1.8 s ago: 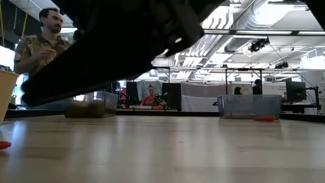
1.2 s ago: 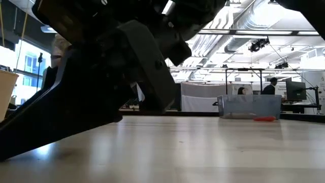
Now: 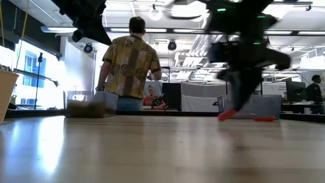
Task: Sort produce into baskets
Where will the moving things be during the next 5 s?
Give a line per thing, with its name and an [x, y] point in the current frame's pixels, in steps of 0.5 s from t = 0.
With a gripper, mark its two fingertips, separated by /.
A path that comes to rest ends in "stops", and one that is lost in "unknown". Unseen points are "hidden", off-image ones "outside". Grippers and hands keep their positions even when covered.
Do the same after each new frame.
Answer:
red chili pepper: [227, 115] [250, 80] [246, 100] [245, 111] [245, 116] stops
small orange carrot: hidden hidden hidden hidden hidden hidden hidden hidden [246, 27] [242, 67] [240, 103]
robot's left gripper: [111, 44]/[111, 44] [111, 44]/[111, 44] [111, 44]/[111, 44] [111, 44]/[111, 44] [111, 44]/[111, 44] [111, 45]/[111, 45] [111, 44]/[111, 44] [111, 44]/[111, 44] [111, 44]/[111, 44] [115, 41]/[115, 41] [118, 37]/[118, 37]
robot's right gripper: [235, 111]/[235, 111] [254, 80]/[254, 80] [253, 93]/[254, 93] [237, 69]/[246, 73] [270, 41]/[285, 55] outside outside outside [223, 51]/[223, 51] [239, 75]/[239, 75] [238, 79]/[247, 82]

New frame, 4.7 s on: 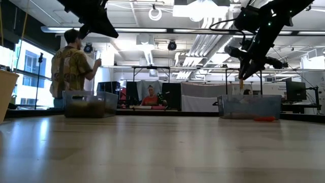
red chili pepper: [265, 119] [265, 119] [265, 119] [265, 119] [273, 119] [282, 119] [279, 119] [275, 120] [270, 120] [259, 122] [259, 122]
small orange carrot: [241, 83] [240, 116] stops
robot's right gripper: [240, 78]/[243, 79] [240, 77]/[248, 80] [258, 91]/[264, 92] [267, 113]/[273, 113] [263, 111]/[263, 111] [281, 111]/[281, 111] [281, 114]/[281, 114] [283, 118]/[283, 118] [269, 121]/[269, 121] [250, 100]/[250, 100] [260, 102]/[253, 103]

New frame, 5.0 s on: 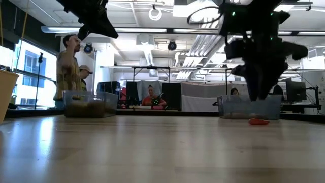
red chili pepper: [259, 122] [259, 122] [236, 86] [246, 72] [253, 113] [253, 116] stops
robot's left gripper: [118, 37]/[118, 37] [118, 37]/[118, 37] [114, 41]/[114, 41] [112, 43]/[112, 43] [112, 43]/[112, 43] [112, 43]/[112, 43] [113, 42]/[113, 42] [113, 42]/[113, 42] [114, 41]/[114, 41] [116, 38]/[116, 38] [116, 38]/[116, 38]
robot's right gripper: [260, 99]/[254, 100] [258, 126]/[249, 125] [234, 93]/[234, 93] [242, 69]/[243, 69] [229, 66]/[238, 72] [312, 45]/outside outside outside outside outside outside

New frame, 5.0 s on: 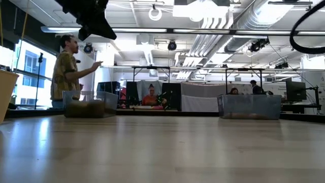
small orange carrot: hidden hidden hidden [257, 73] [253, 106] [252, 115] stops
robot's left gripper: [116, 38]/[116, 38] [116, 38]/[116, 38] [116, 38]/[116, 38] [116, 38]/[116, 38] [126, 24]/[126, 24] outside [47, 10]/outside outside outside outside [114, 52]/[114, 52]
robot's right gripper: outside outside outside [262, 72]/[262, 72] [249, 79]/[256, 81] [232, 72]/[243, 80] [233, 75]/[244, 83] [239, 83]/[251, 90] [239, 83]/[251, 90] [243, 86]/[255, 92] [230, 71]/[239, 82]

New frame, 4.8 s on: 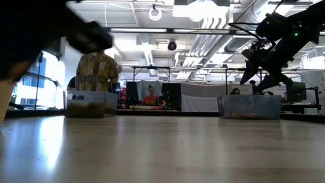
small orange carrot: [18, 70] [180, 42] [219, 62] [225, 73] [229, 86] [232, 99] [235, 113] [236, 115] stops
robot's left gripper: outside [185, 38]/[185, 38] [220, 52]/[220, 52] [228, 64]/[228, 64] [228, 72]/[232, 71] [208, 56]/[212, 56] [181, 21]/[181, 21] [146, 9]/[146, 9] [117, 17]/[117, 17] [102, 16]/[102, 16] [95, 28]/[95, 28]
robot's right gripper: [241, 85]/[253, 92] [225, 18]/[225, 35] outside/[232, 12] [228, 14]/[229, 31] [228, 17]/[229, 33] [230, 11]/[231, 27] [228, 14]/[230, 30] [226, 14]/[226, 31] [226, 6]/[225, 18] [227, 0]/[227, 1] outside

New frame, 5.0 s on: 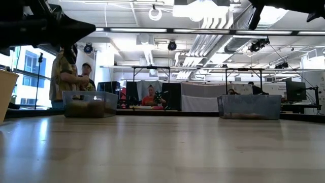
robot's left gripper: [95, 28]/[95, 28] [95, 28]/[95, 28] [95, 28]/[95, 28] [95, 28]/[95, 28] [95, 28]/[95, 28] [95, 28]/[95, 28] [86, 19]/[86, 19] [78, 8]/[78, 8] [79, 11]/[79, 11] [75, 38]/[75, 38] [75, 38]/[75, 38]
robot's right gripper: outside outside outside [259, 20]/[259, 20] [257, 49]/[257, 49] [256, 52]/[256, 52] [258, 46]/[258, 46] stops

